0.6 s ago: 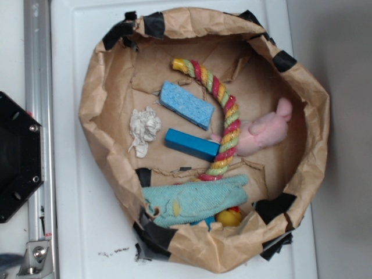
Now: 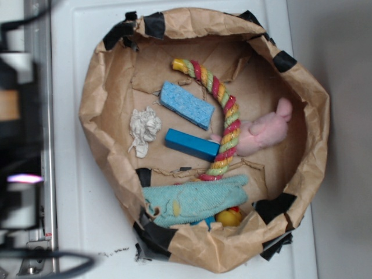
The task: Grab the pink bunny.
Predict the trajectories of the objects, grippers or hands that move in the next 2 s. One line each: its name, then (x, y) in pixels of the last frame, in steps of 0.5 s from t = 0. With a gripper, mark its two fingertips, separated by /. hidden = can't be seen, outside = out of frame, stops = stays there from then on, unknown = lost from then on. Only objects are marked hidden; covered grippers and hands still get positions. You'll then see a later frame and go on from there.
pink plush bunny: (257, 131) (257, 131) (257, 131) (256, 134) (244, 128)
multicolored twisted rope: (214, 119) (214, 119) (214, 119) (214, 119) (202, 116)
black robot gripper: outside (149, 93)/(140, 128) (221, 98)/(222, 133) (246, 116)/(249, 149) (242, 112)/(243, 138)

